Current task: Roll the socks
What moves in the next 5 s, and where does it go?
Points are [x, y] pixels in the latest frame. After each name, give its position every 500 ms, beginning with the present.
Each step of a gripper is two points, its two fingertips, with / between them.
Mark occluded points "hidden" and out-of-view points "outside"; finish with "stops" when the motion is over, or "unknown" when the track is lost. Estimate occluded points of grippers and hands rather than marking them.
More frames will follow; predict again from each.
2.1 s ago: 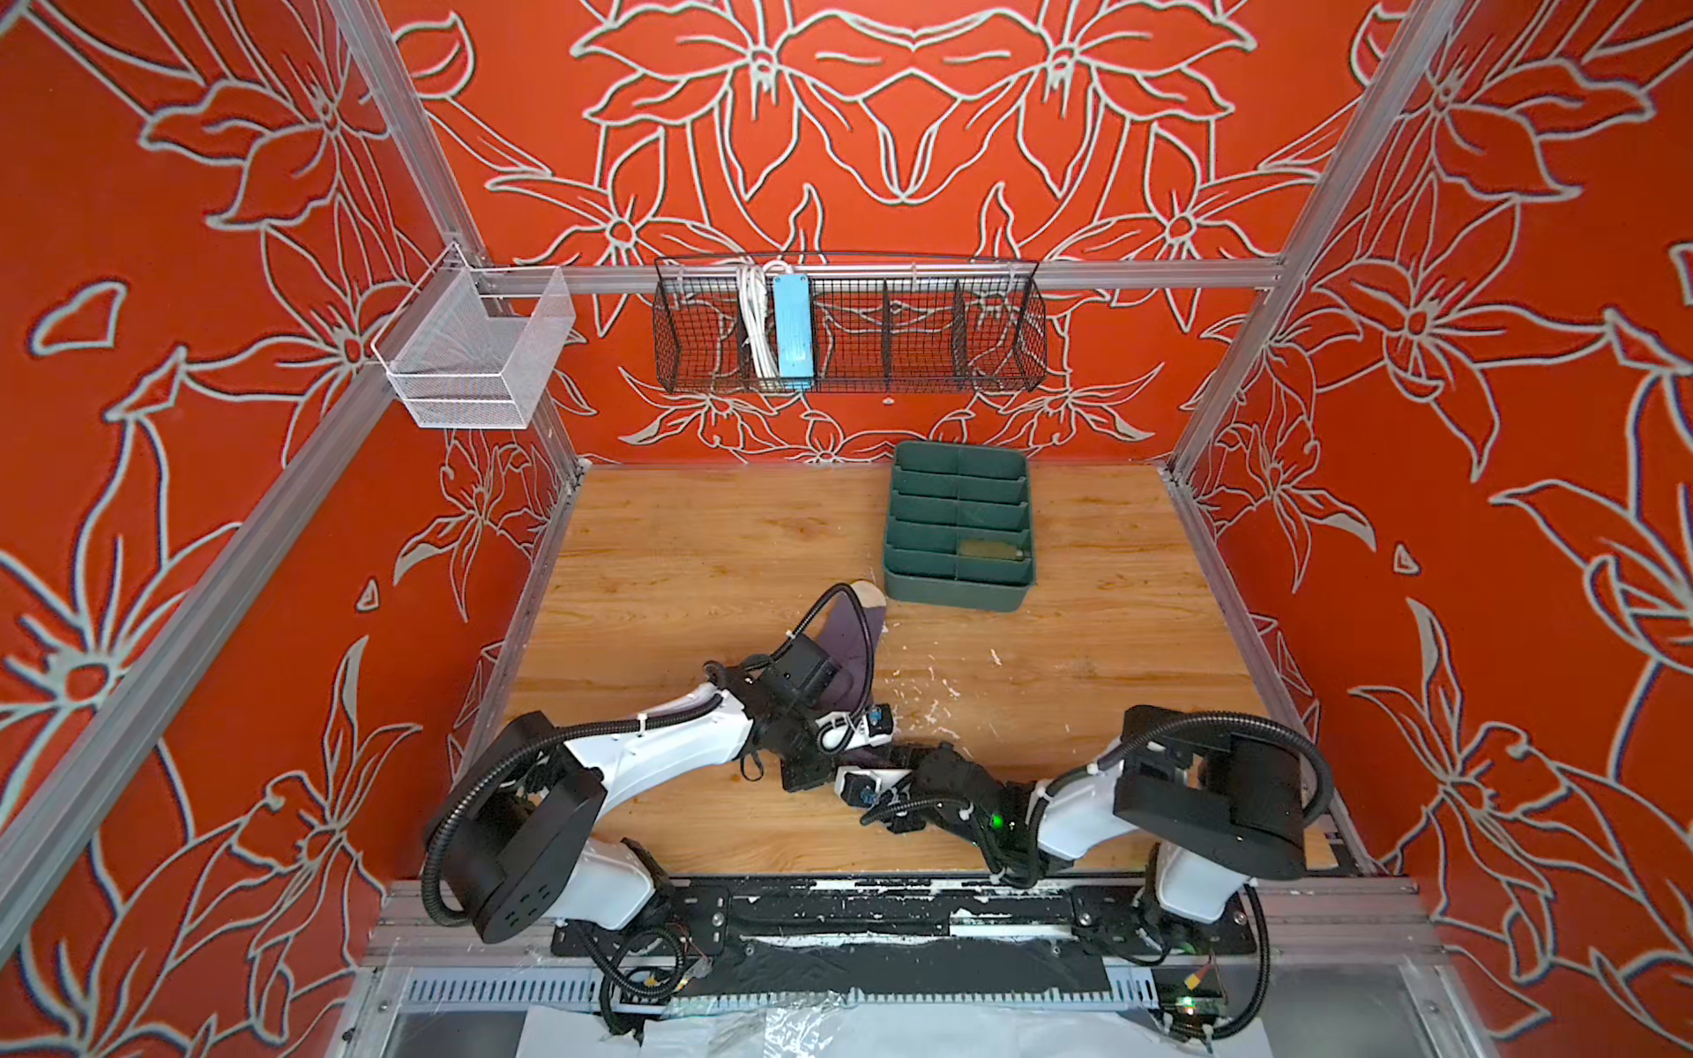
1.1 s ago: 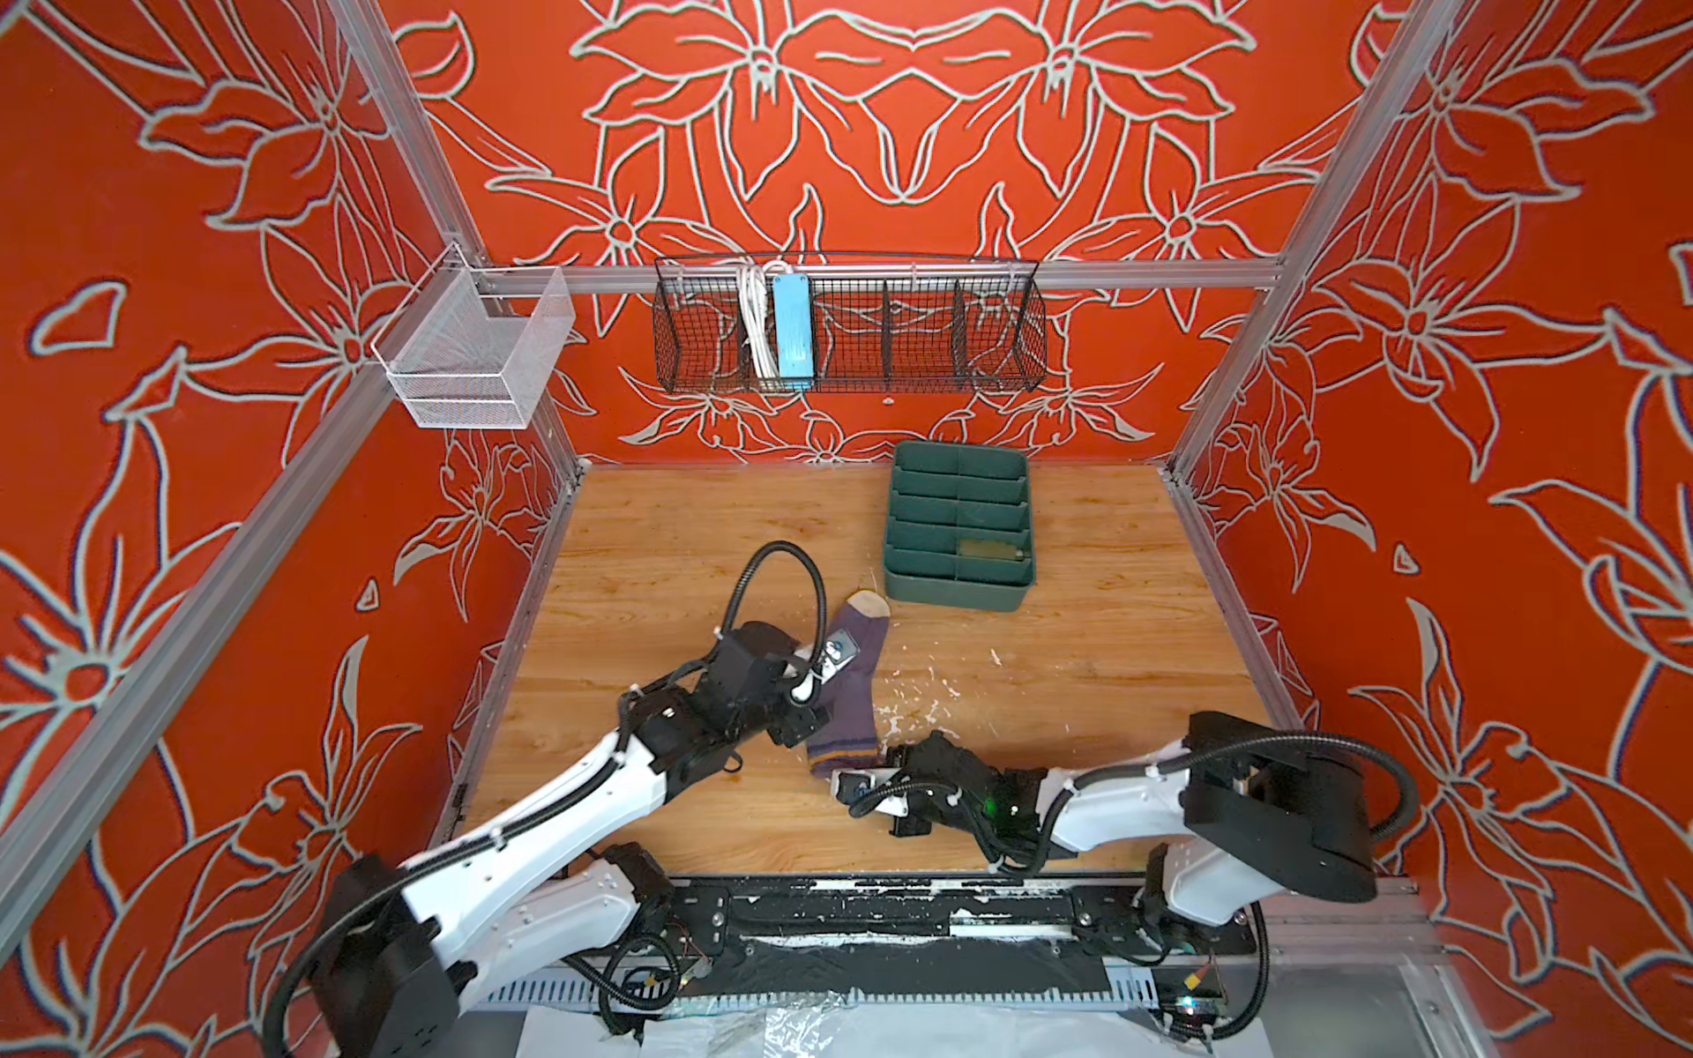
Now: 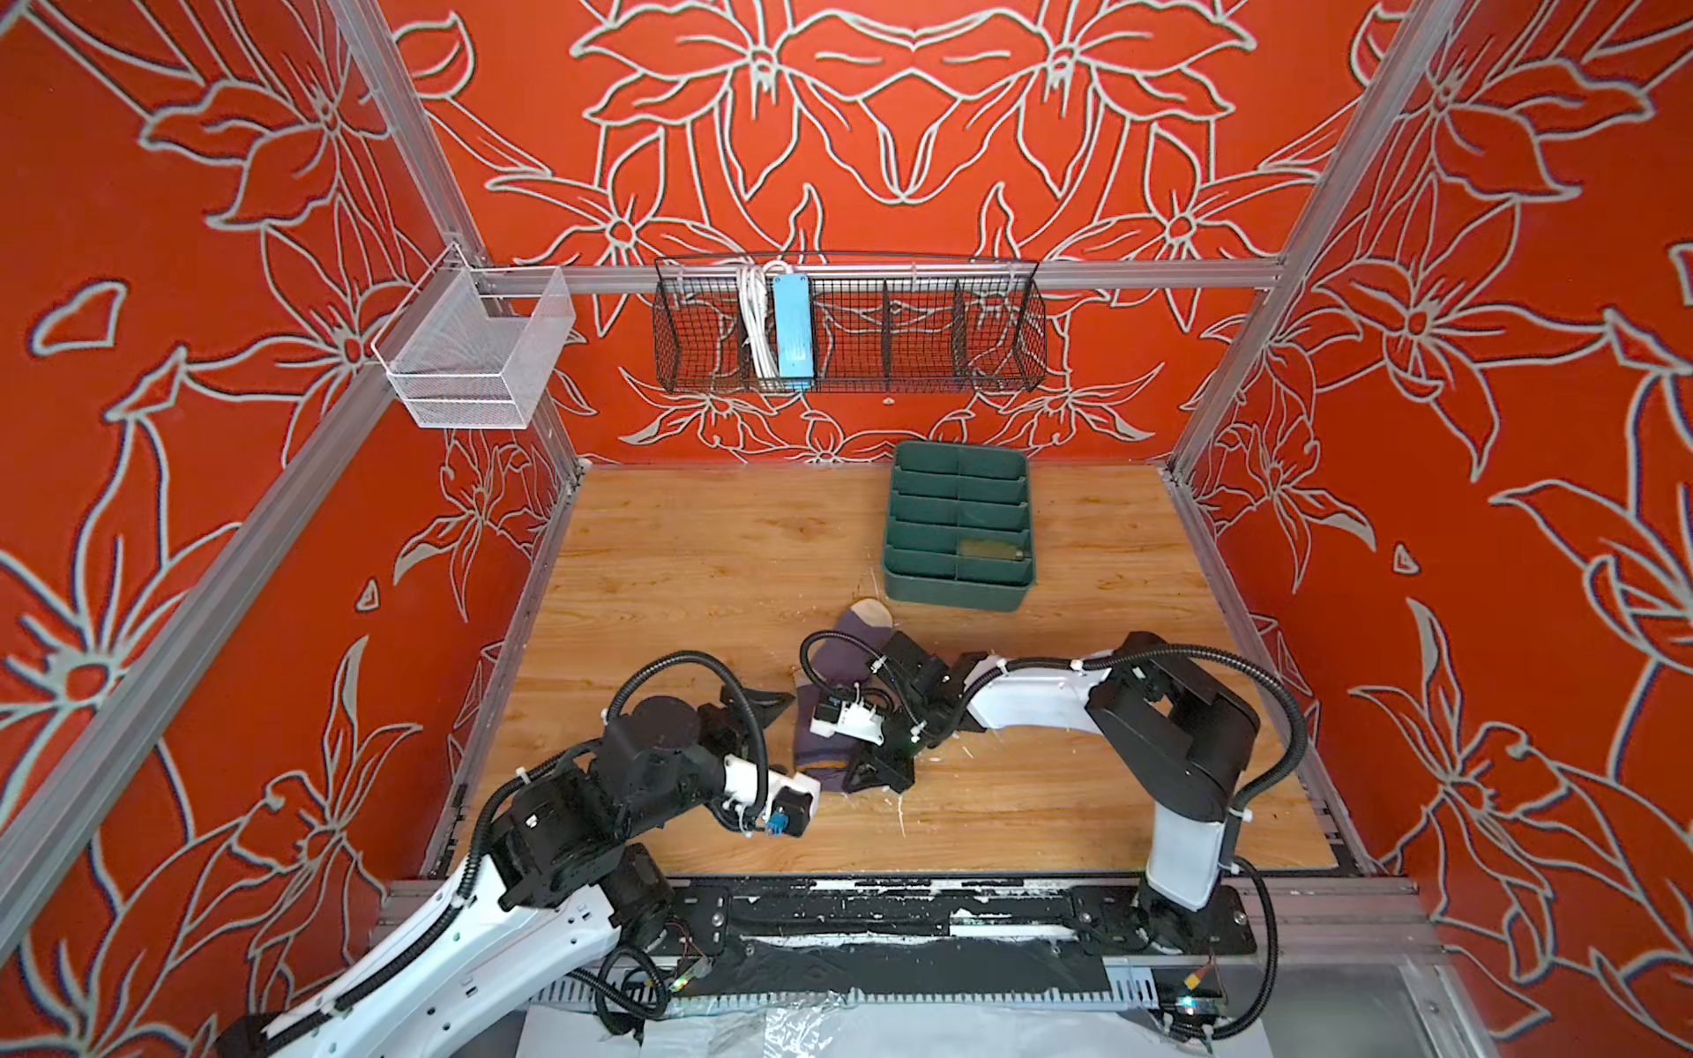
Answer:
purple socks with beige toes: [839, 696] [839, 696] [840, 694] [842, 689] [849, 684] [854, 686] [860, 692] [870, 701] [880, 713] stops
left gripper: [783, 804]/[794, 696] [841, 836]/[833, 778] [861, 814]/[850, 771] [872, 796]/[863, 761] [877, 781]/[869, 751] [873, 788]/[877, 763] [884, 800]/[896, 776] [904, 812]/[918, 788] [914, 824]/[930, 798] [914, 833]/[931, 807] [895, 843]/[914, 810]
right gripper: [849, 786]/[862, 767] [862, 780]/[876, 764] [867, 778]/[880, 762] [876, 774]/[889, 758] [891, 774]/[903, 755] [962, 697]/[1001, 687] [1004, 662]/[1059, 651] [1015, 694]/[1059, 665] [998, 809]/[991, 744] [948, 828]/[956, 789] [937, 828]/[945, 795]

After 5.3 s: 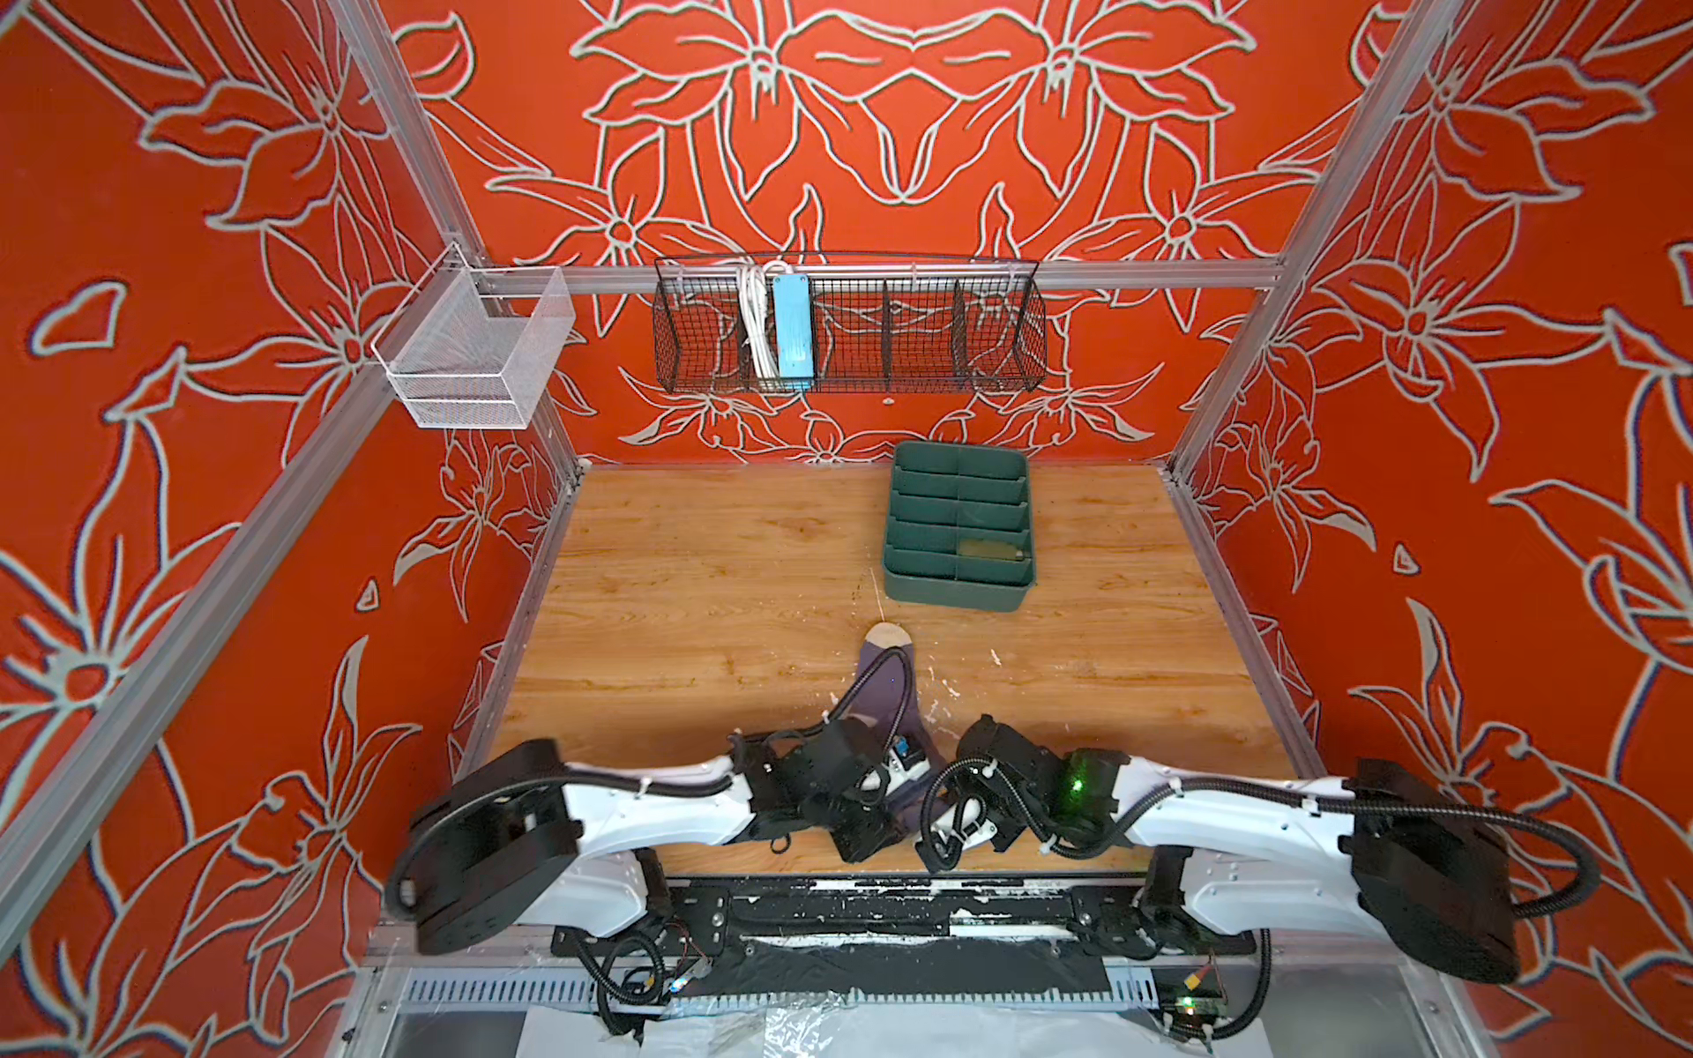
purple socks with beige toes: [894, 719] [895, 720] [899, 724] [918, 720] stops
left gripper: [884, 849]/[905, 812] [854, 685]/[810, 673] [916, 698]/[893, 676] [973, 703]/[952, 679] [944, 613]/[906, 574] [858, 654]/[812, 579] [863, 806]/[863, 729] [923, 839]/[912, 788] [945, 817]/[932, 784] [943, 807]/[931, 782] [911, 810]/[918, 793]
right gripper: [931, 828]/[939, 799] [928, 824]/[938, 798] [924, 818]/[935, 792] [921, 809]/[932, 785] [914, 805]/[925, 781] [917, 811]/[930, 790] [927, 806]/[937, 787] [932, 798]/[943, 780] [935, 784]/[948, 765] [954, 761]/[972, 743] [1030, 679]/[1067, 664]

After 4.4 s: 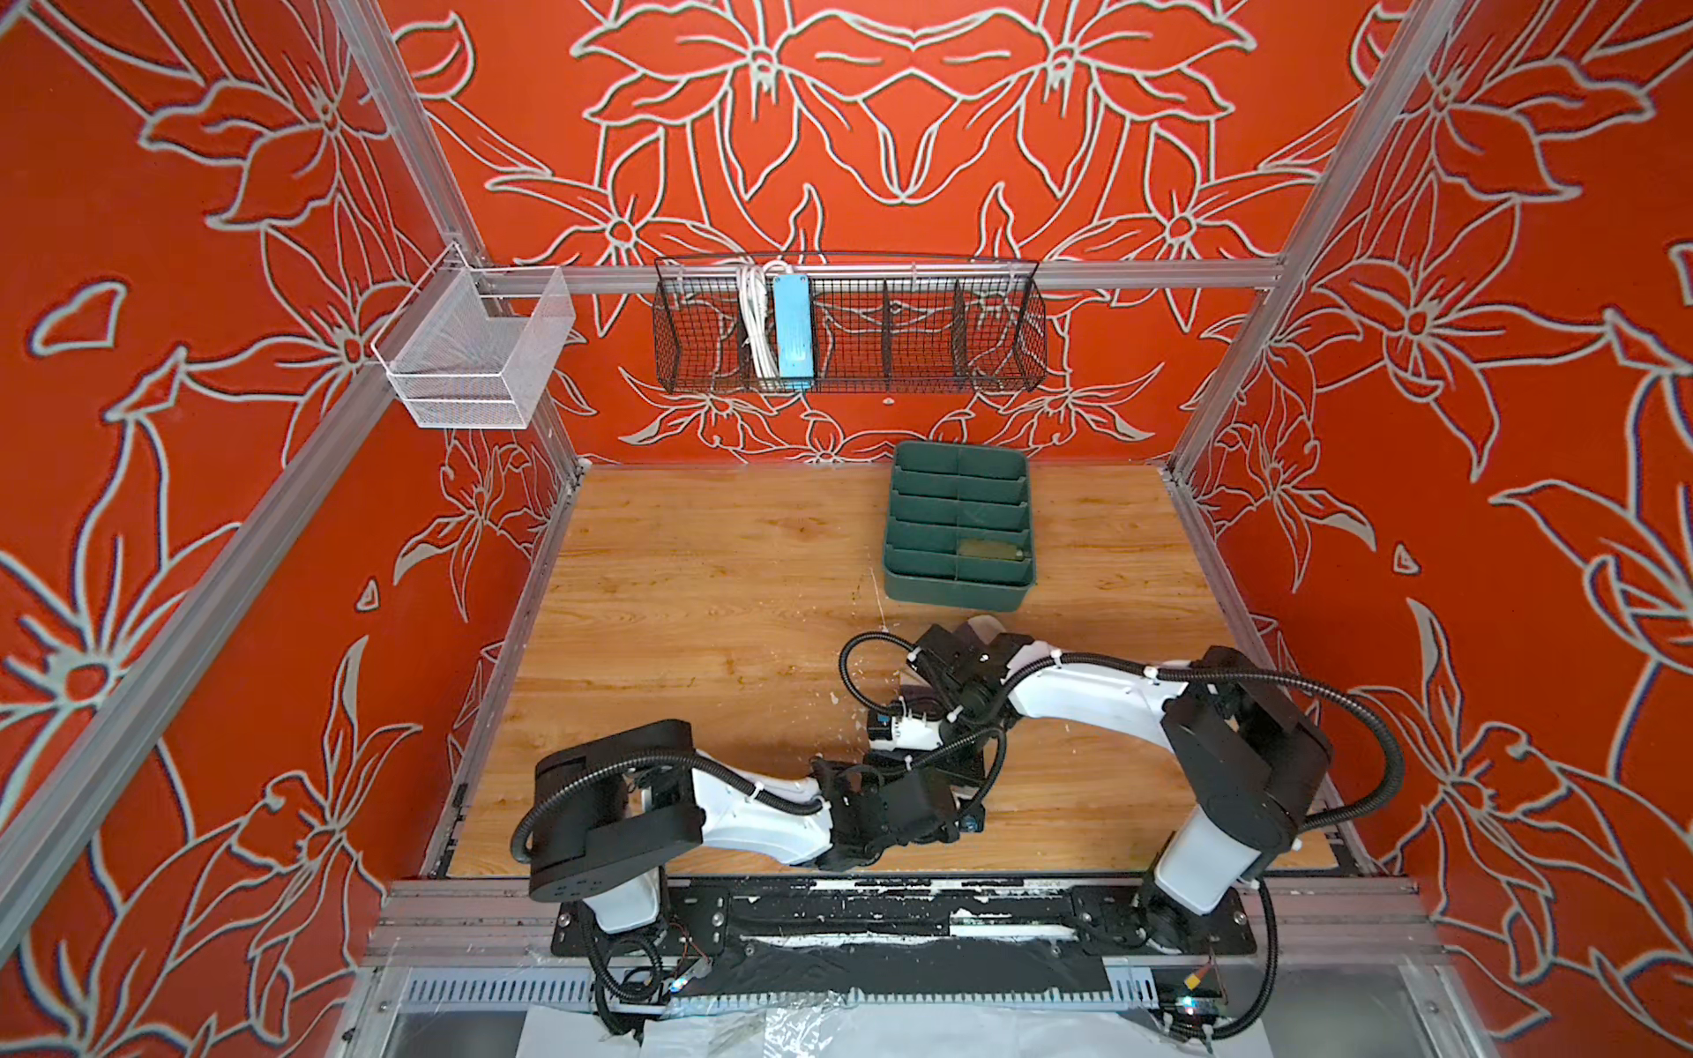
purple socks with beige toes: [936, 706] [930, 713] [923, 719] [919, 726] [914, 732] [910, 738] [910, 737] stops
left gripper: [950, 807]/[934, 780] [918, 809]/[921, 791] [886, 812]/[907, 801] [890, 816]/[910, 807] [893, 819]/[913, 812] [897, 823]/[915, 817] [897, 820]/[915, 815] [897, 818]/[915, 812] [892, 798]/[915, 789] [873, 738]/[869, 709] [837, 668]/[782, 590]
right gripper: [939, 778]/[952, 759] [1015, 696]/[1048, 680] [1090, 614]/[1143, 600] [1033, 685]/[1076, 663] [977, 756]/[1009, 726] [920, 828]/[942, 788] [914, 827]/[936, 792] [908, 825]/[930, 795] [904, 824]/[925, 795] [899, 819]/[918, 793] [898, 812]/[911, 791]

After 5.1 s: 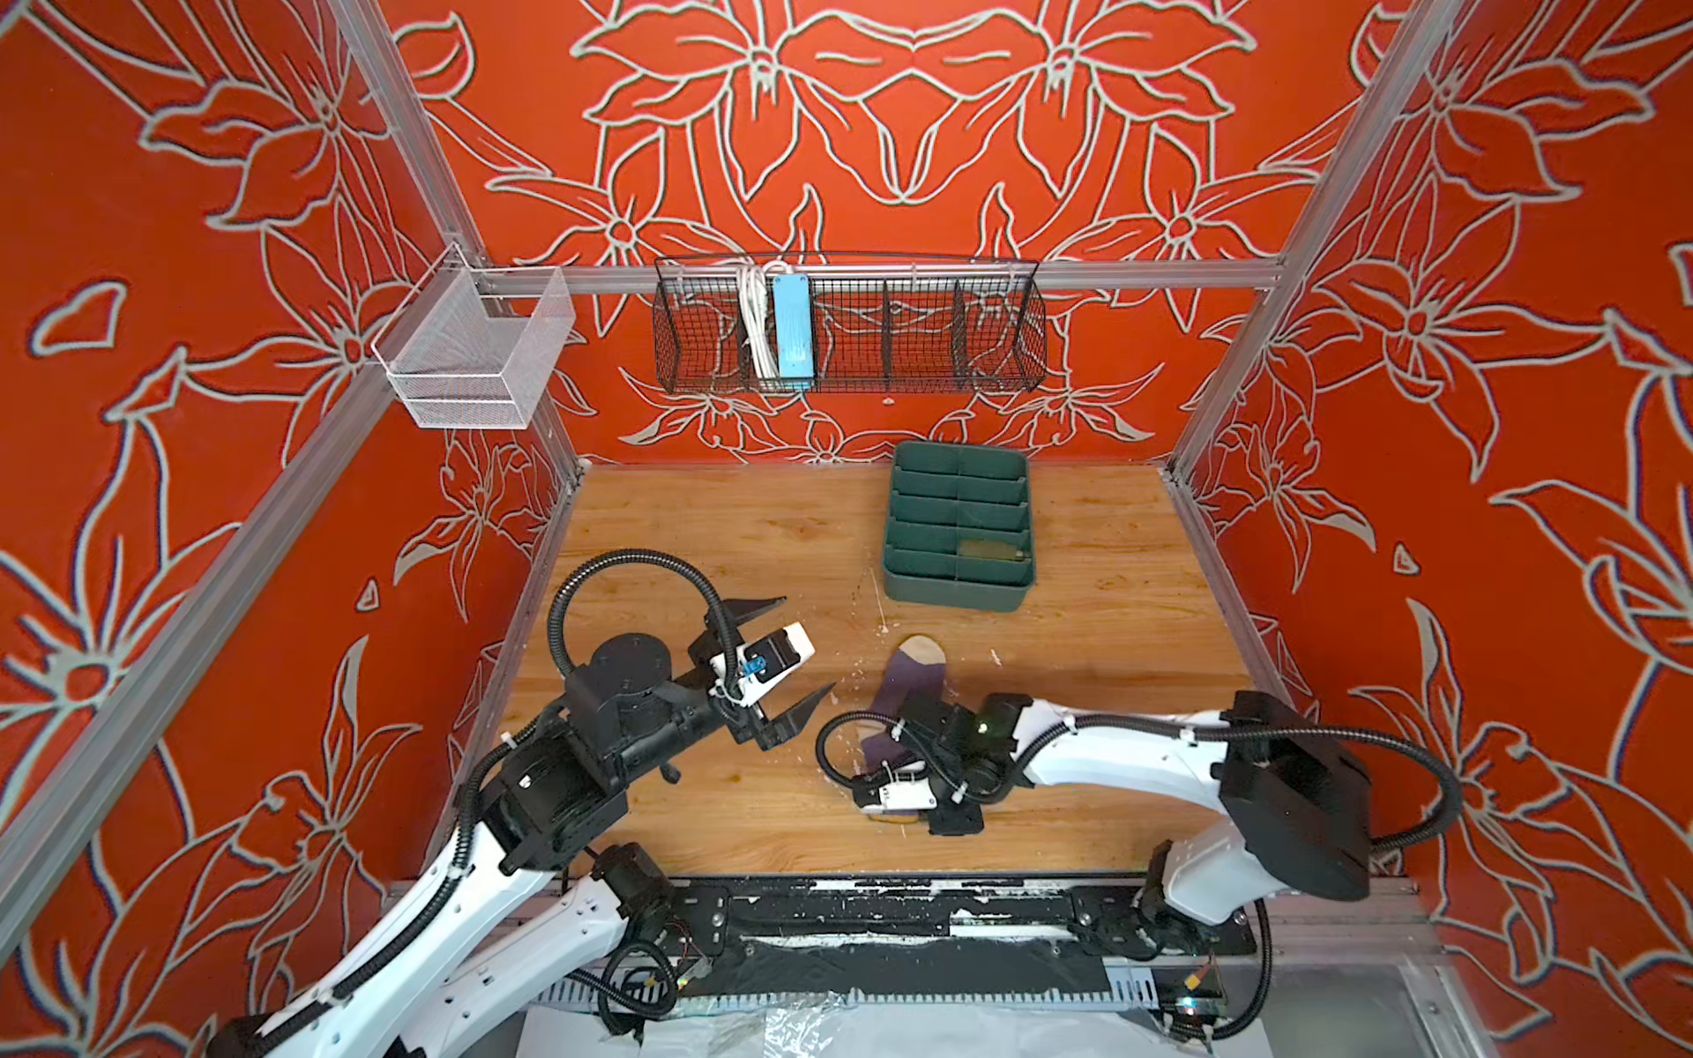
left gripper: [833, 688]/[786, 598] [849, 799]/[840, 718] [915, 833]/[901, 774] [942, 838]/[927, 796] [927, 825]/[925, 795] [901, 806]/[916, 792] [892, 799]/[913, 791] [893, 800]/[914, 792] [890, 789]/[915, 781] [883, 769]/[913, 761] [870, 699]/[852, 652]
right gripper: [902, 812]/[915, 791] [914, 803]/[927, 784] [917, 792]/[930, 774] [921, 788]/[934, 770] [966, 728]/[994, 695] [1003, 701]/[1032, 644] [960, 763]/[987, 704] [922, 812]/[949, 771] [907, 817]/[934, 789] [892, 807]/[921, 785] [885, 803]/[907, 784]

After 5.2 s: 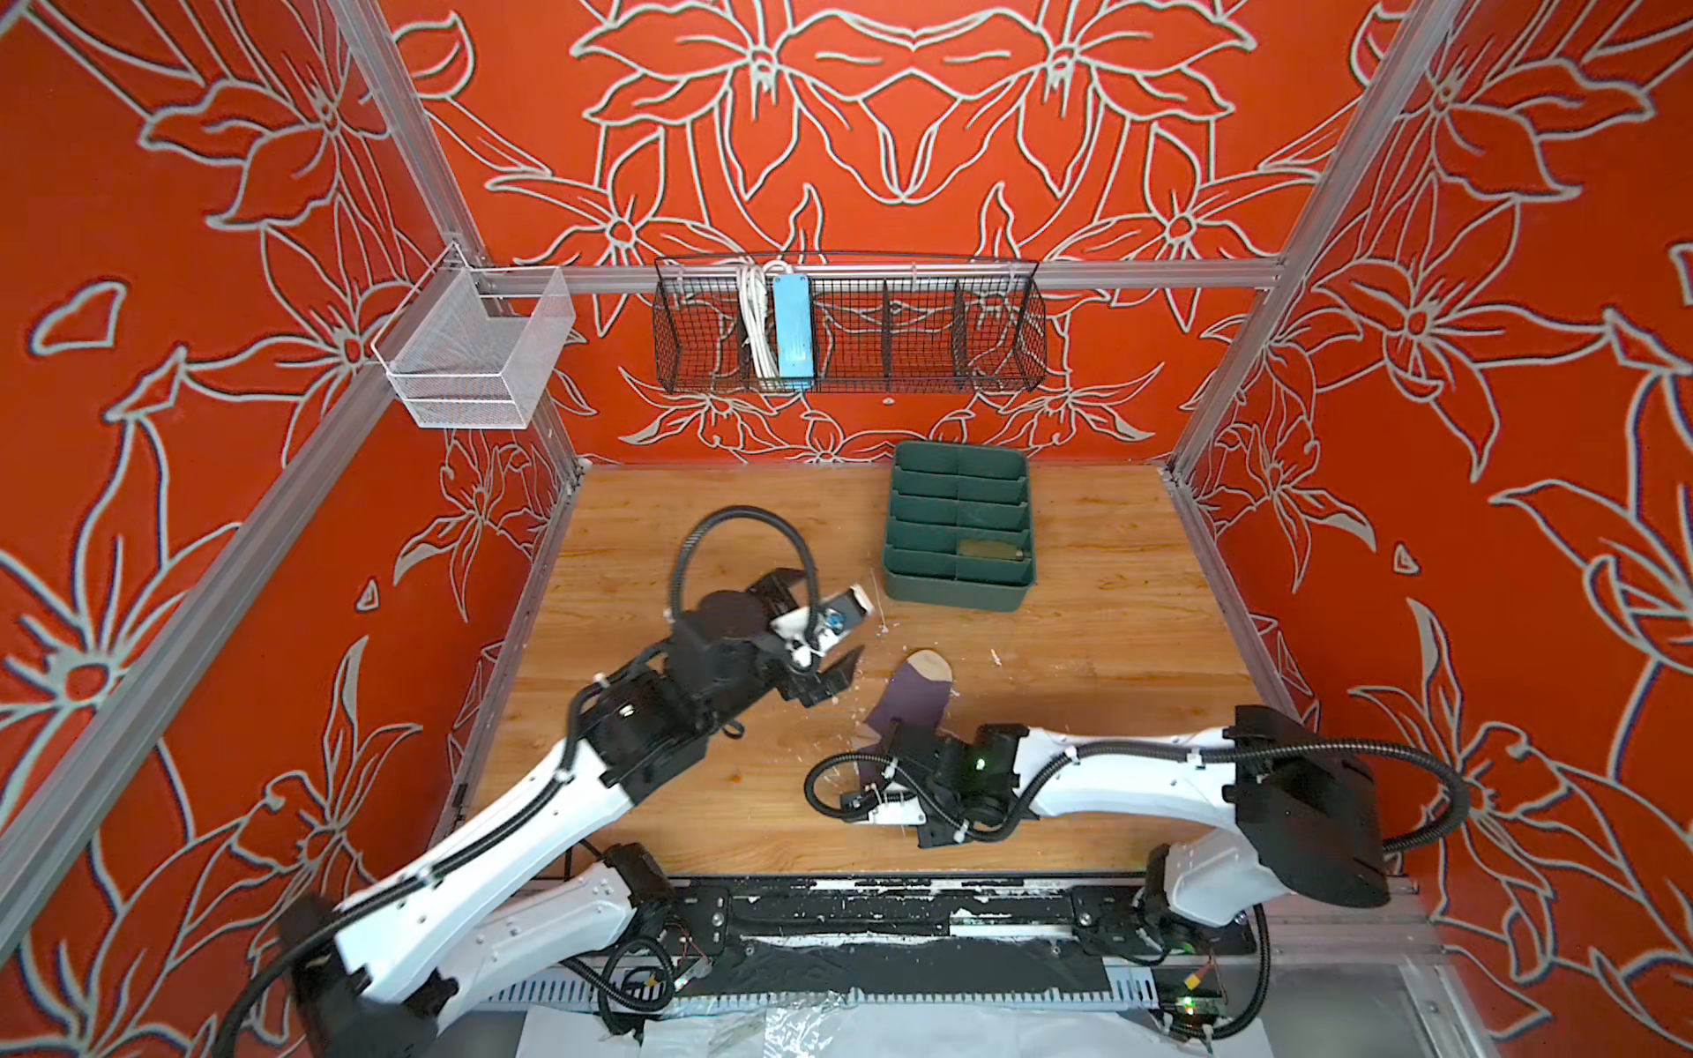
left gripper: [862, 651]/[801, 571] [809, 714]/[783, 619] [878, 836]/[868, 775] [930, 825]/[918, 785] [936, 820]/[929, 789] [923, 814]/[926, 790] [902, 791]/[924, 783] [905, 791]/[926, 783] [905, 791]/[926, 783] [903, 781]/[918, 766] [886, 709]/[861, 636]
right gripper: [886, 804]/[902, 786] [902, 807]/[918, 788] [910, 796]/[926, 778] [916, 779]/[932, 763] [953, 718]/[981, 696] [997, 655]/[1039, 622] [1005, 702]/[1040, 646] [952, 814]/[968, 768] [926, 809]/[950, 778] [915, 806]/[938, 781] [911, 805]/[929, 782]

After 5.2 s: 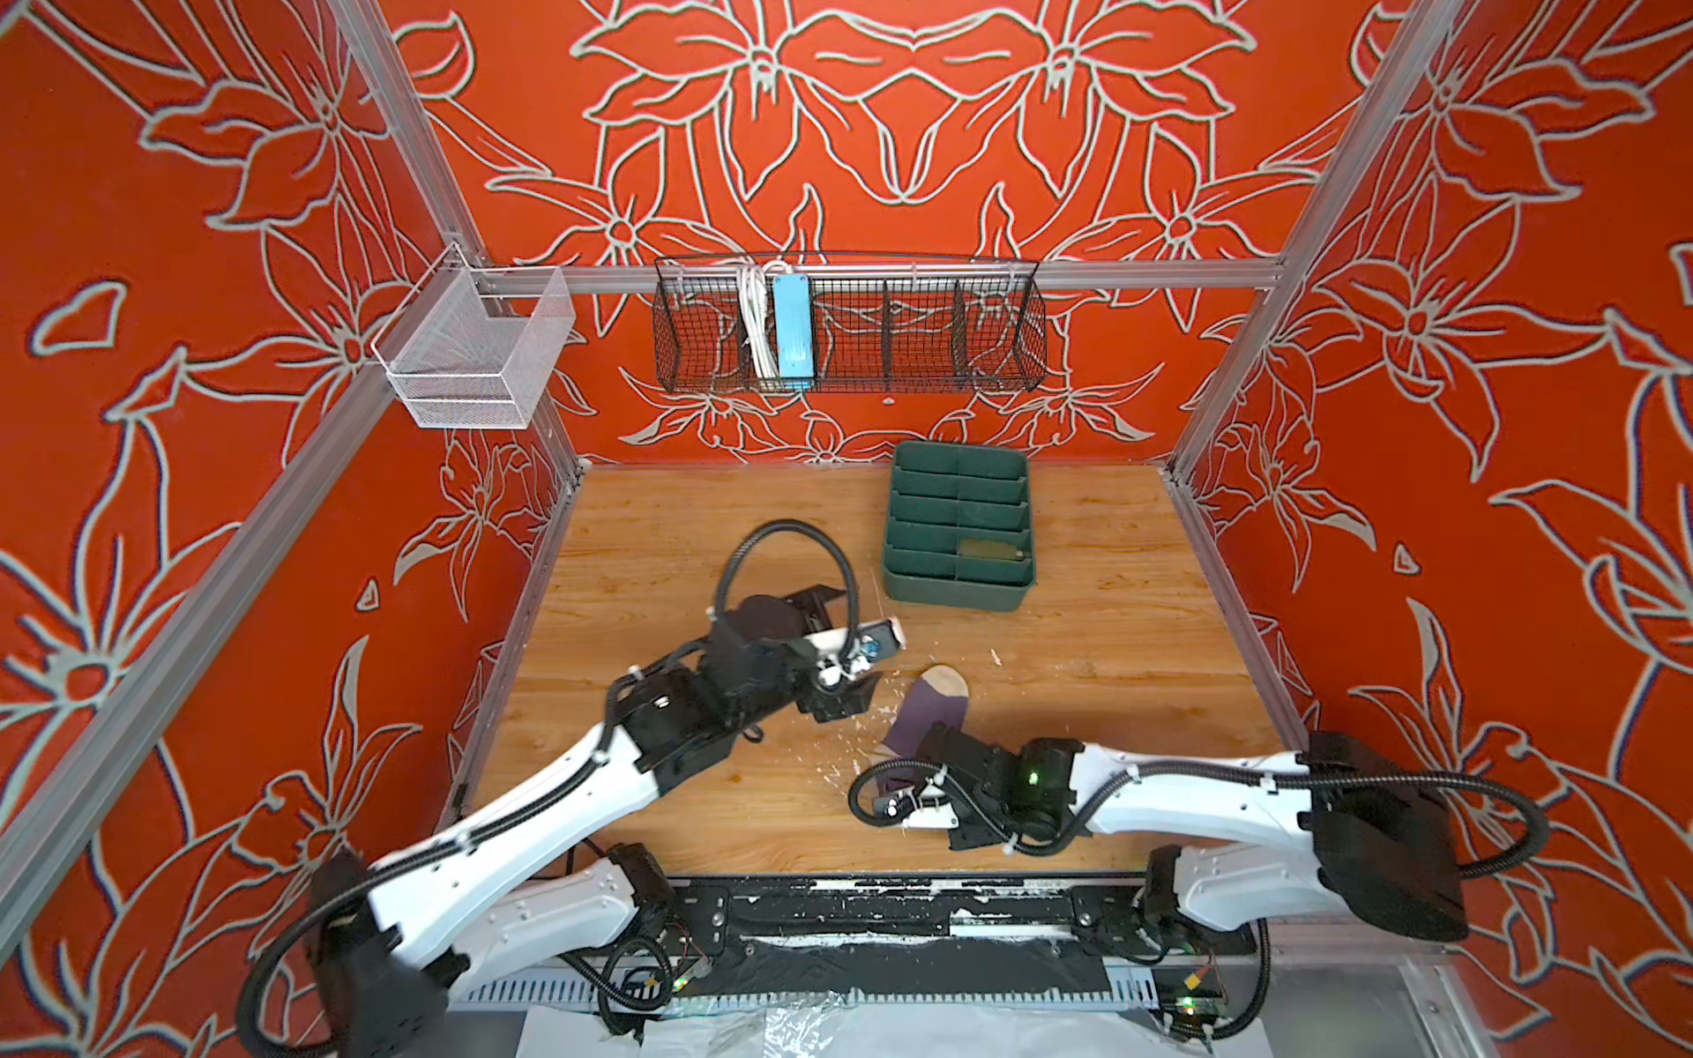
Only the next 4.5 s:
left gripper: [881, 685]/[841, 592] [843, 707]/[804, 612] [895, 807]/[882, 744] [946, 820]/[930, 782] [955, 815]/[939, 783] [904, 819]/[921, 799] [900, 792]/[921, 778] [904, 761]/[925, 752] [896, 746]/[921, 738] [886, 735]/[915, 727]
right gripper: [910, 804]/[926, 783] [929, 796]/[945, 779] [938, 782]/[954, 766] [939, 773]/[955, 758] [941, 768]/[957, 752] [990, 638]/[1026, 613] [971, 684]/[1009, 646] [940, 760]/[978, 709] [930, 765]/[958, 722] [923, 759]/[942, 727]

